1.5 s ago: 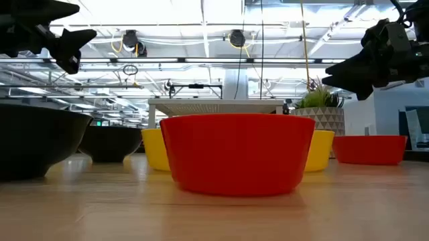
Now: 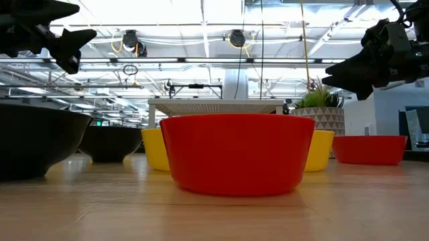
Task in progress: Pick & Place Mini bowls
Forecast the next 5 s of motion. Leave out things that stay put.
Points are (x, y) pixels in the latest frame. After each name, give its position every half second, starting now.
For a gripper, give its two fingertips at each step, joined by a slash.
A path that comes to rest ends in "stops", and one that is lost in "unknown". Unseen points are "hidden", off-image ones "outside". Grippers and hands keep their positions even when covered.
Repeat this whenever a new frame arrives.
robot's left gripper: (95, 30)/(76, 7) (95, 30)/(76, 7) (95, 30)/(76, 7) (95, 30)/(76, 7) (95, 30)/(76, 7) (95, 30)/(76, 7) (95, 30)/(76, 7) (95, 30)/(76, 7) (96, 21)/outside (106, 40)/(102, 23) (116, 65)/(121, 57)
robot's right gripper: (330, 77)/(328, 83) (330, 77)/(328, 83) (330, 77)/(328, 83) (330, 77)/(328, 84) (330, 77)/(328, 83) (329, 68)/(327, 78) (328, 45)/(325, 58) (328, 46)/(325, 59) (328, 53)/(325, 64) (328, 62)/(326, 72) (326, 56)/(325, 65)

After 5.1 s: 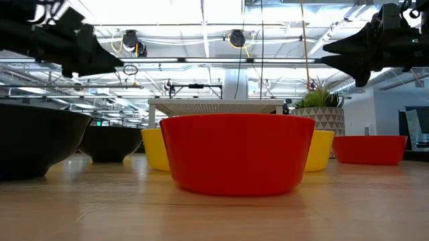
yellow mini bowl: hidden hidden hidden hidden hidden (158, 67) (180, 87) (178, 96) stops
robot's left gripper: (119, 70)/(126, 65) (108, 111)/(116, 113) (112, 135)/(121, 137) (116, 149)/(123, 152) (130, 127)/(130, 127) (169, 66)/(169, 66) (189, 89)/(189, 89) (187, 99)/(187, 99) (194, 92)/(197, 93) (176, 58)/(179, 49) (46, 99)/(44, 95)
robot's right gripper: (326, 56)/(325, 64) (326, 57)/(325, 65) (326, 57)/(325, 65) (326, 57)/(325, 65) (326, 59)/(325, 66) (326, 59)/(325, 66) (326, 60)/(325, 66) (326, 60)/(325, 66) (326, 60)/(325, 66) (327, 66)/(325, 72) (327, 66)/(325, 72)

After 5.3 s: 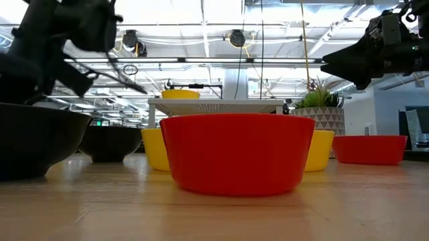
yellow mini bowl: hidden hidden hidden hidden hidden hidden (81, 118) (137, 74) (181, 68) (184, 80) (180, 85)
robot's left gripper: outside (4, 142)/outside (51, 124)/(48, 127) (43, 122)/(40, 126) (26, 140)/(22, 145) (27, 150)/(26, 150) (73, 120)/(73, 120) (141, 66)/(141, 66) (194, 63)/(194, 63) (190, 84)/(190, 84) (187, 86)/(187, 87)

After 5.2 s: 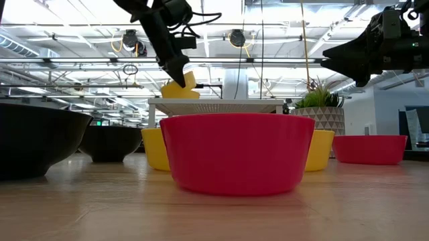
black bowl: (109, 144) (109, 144) (109, 144) (109, 144) (109, 144) (110, 144) (118, 130) (158, 85) (193, 65) (207, 73) (213, 85)
robot's left gripper: (185, 86)/(186, 87) (191, 78)/(195, 80) (198, 60)/(199, 59) (129, 99)/(128, 95) (108, 127)/(106, 122) (105, 142)/(104, 141) (111, 129)/(110, 129) (159, 64)/(159, 64) (206, 47)/(206, 47) (211, 63)/(211, 63) (217, 77)/(217, 78)

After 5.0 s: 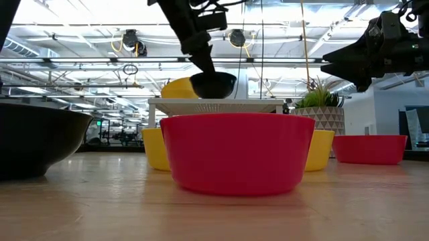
red mini bowl: (369, 150) (369, 150) (369, 150) (369, 150) (369, 150) (369, 150) (369, 150) (370, 150) (331, 111) (281, 68) (258, 70)
robot's left gripper: (217, 77)/(217, 78) (214, 77)/(215, 77) (216, 52)/(217, 53) (194, 22)/(196, 17) (183, 29)/(183, 25) (183, 29)/(184, 25) (189, 25)/(190, 20) (188, 25)/(190, 20) (186, 25)/(187, 20) (185, 26)/(186, 21) (171, 32)/(171, 27)
robot's right gripper: (327, 65)/(325, 72) (327, 65)/(325, 72) (331, 44)/(326, 54) (317, 53)/(315, 62) (321, 63)/(321, 73) (360, 100)/(362, 105) (363, 123)/(361, 123) (365, 130)/(364, 129) (333, 95)/(333, 95) (284, 42)/(284, 43) (258, 63)/(258, 63)

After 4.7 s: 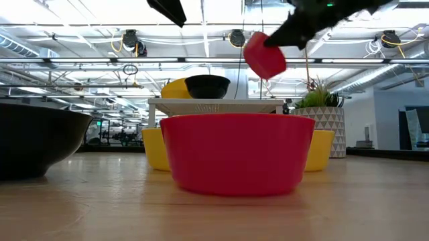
red mini bowl: (265, 56) (253, 80) (251, 92) (252, 94) stops
yellow mini bowl: (189, 150) (189, 150) (189, 150) (189, 150) (189, 150) (189, 150) (189, 150) (189, 150) (200, 132) (198, 59) (192, 35)
red mini bowl: (237, 154) (237, 154) (237, 154) (237, 154) (237, 154) (237, 154) (237, 154) (237, 154) (269, 155) (276, 156) (276, 156)
robot's left gripper: (185, 26)/(185, 21) (165, 34)/(164, 29) (160, 33)/(159, 28) (160, 33)/(160, 28) (159, 33)/(157, 27) (153, 27)/(154, 15) (173, 79)/(178, 75) (165, 138)/(174, 141) (180, 140)/(180, 140) (192, 50)/(193, 50) (182, 43)/(182, 43)
robot's right gripper: (269, 42)/(269, 42) (250, 68)/(250, 68) (249, 82)/(249, 82) (249, 82)/(250, 82) (250, 49)/(252, 52) (265, 21)/(263, 29) outside/(298, 6) outside outside stops

